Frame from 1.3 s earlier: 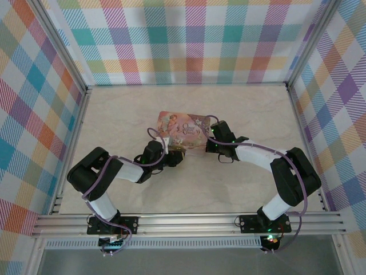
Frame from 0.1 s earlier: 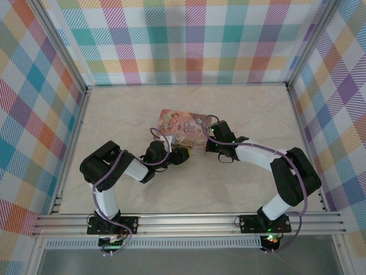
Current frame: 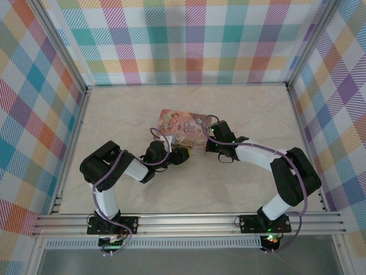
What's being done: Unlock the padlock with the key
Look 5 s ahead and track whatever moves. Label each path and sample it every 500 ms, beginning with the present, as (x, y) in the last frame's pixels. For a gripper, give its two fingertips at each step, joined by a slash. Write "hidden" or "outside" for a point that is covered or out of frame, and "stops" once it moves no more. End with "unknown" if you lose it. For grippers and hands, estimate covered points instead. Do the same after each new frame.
small silver key: hidden hidden hidden hidden hidden hidden hidden hidden (216, 138) (216, 139) (216, 146)
robot's left gripper: (186, 152)/(190, 152) (184, 152)/(188, 152) (182, 152)/(184, 152) (180, 153)/(181, 152) (180, 154)/(181, 153) (183, 148)/(184, 147) (188, 147)/(189, 146) (189, 145)/(190, 144) stops
robot's right gripper: (211, 143)/(211, 143) (210, 144)/(210, 144) (209, 144)/(210, 144) (209, 144)/(209, 144) (207, 140)/(207, 140) (207, 131)/(207, 131) (219, 136)/(219, 136) (215, 138)/(215, 138) (218, 134)/(218, 134) (221, 137)/(221, 137) (218, 142)/(218, 142)

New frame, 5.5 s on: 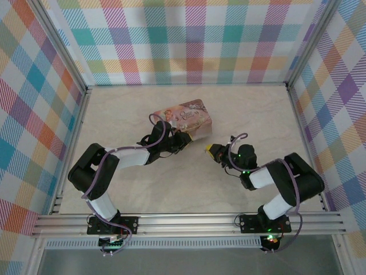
small silver key: (206, 150) (197, 147) (196, 144) (196, 144) (197, 145) (196, 143) (195, 141) (194, 140) stops
robot's right gripper: (207, 147)/(207, 147) (198, 145)/(198, 145) (198, 144)/(198, 144) (198, 144)/(198, 144) (199, 144)/(199, 144) (199, 142)/(199, 142) (197, 141)/(197, 141) (196, 140)/(196, 141) (195, 140)/(195, 140) (194, 137)/(194, 137) (193, 136)/(193, 136)

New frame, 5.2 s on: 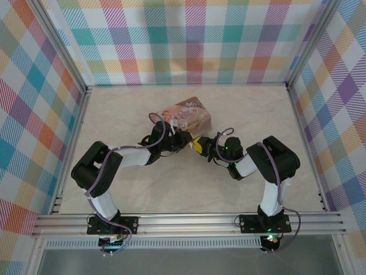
pink illustrated tin box: (183, 121) (187, 128) (188, 130) (189, 131) (190, 131) (191, 131) (191, 132) (190, 131) (188, 132) stops
robot's left gripper: (193, 139)/(194, 138) (194, 149)/(195, 148) (193, 150)/(194, 149) (194, 149)/(195, 148) (195, 149)/(196, 148) (195, 149)/(196, 148) (195, 149)/(196, 148) (194, 148)/(195, 148) (190, 152)/(194, 149) (184, 157)/(188, 155) (166, 150)/(174, 146)
robot's right gripper: (194, 140)/(194, 142) (205, 150)/(205, 156) (206, 141)/(213, 149) (204, 154)/(213, 154) (196, 160)/(204, 157) (191, 154)/(199, 151) (190, 155)/(197, 151) (194, 152)/(194, 152) (193, 157)/(193, 156) (191, 162)/(191, 161) (191, 162)/(191, 162)

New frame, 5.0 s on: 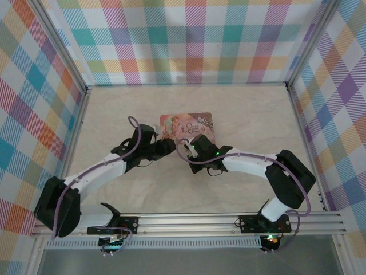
robot's left gripper: (167, 151)/(175, 146) (155, 143)/(164, 138) (158, 136)/(166, 131) (160, 134)/(168, 129) (161, 133)/(169, 128) (161, 133)/(169, 128) (161, 132)/(169, 127) (162, 132)/(170, 127) (163, 133)/(170, 128) (162, 133)/(170, 128) (153, 132)/(161, 126)
robot's right gripper: (191, 162)/(191, 162) (191, 162)/(191, 162) (191, 162)/(191, 162) (192, 162)/(192, 162) (192, 160)/(192, 160) (191, 159)/(192, 158) (191, 158)/(191, 158) (191, 157)/(191, 157) (188, 153)/(188, 153) (183, 150)/(183, 150) (184, 150)/(184, 149)

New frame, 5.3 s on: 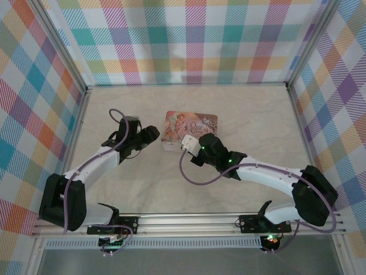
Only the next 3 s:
robot's left gripper: (148, 139)/(156, 133) (138, 144)/(154, 135) (137, 145)/(153, 136) (137, 146)/(153, 136) (137, 147)/(153, 138) (132, 144)/(149, 135) (104, 138)/(124, 132)
robot's right gripper: (189, 146)/(189, 146) (215, 133)/(216, 133) (243, 135)/(243, 135) (241, 141)/(241, 141) (241, 140)/(243, 141) (241, 130)/(257, 137) (247, 133)/(267, 137)

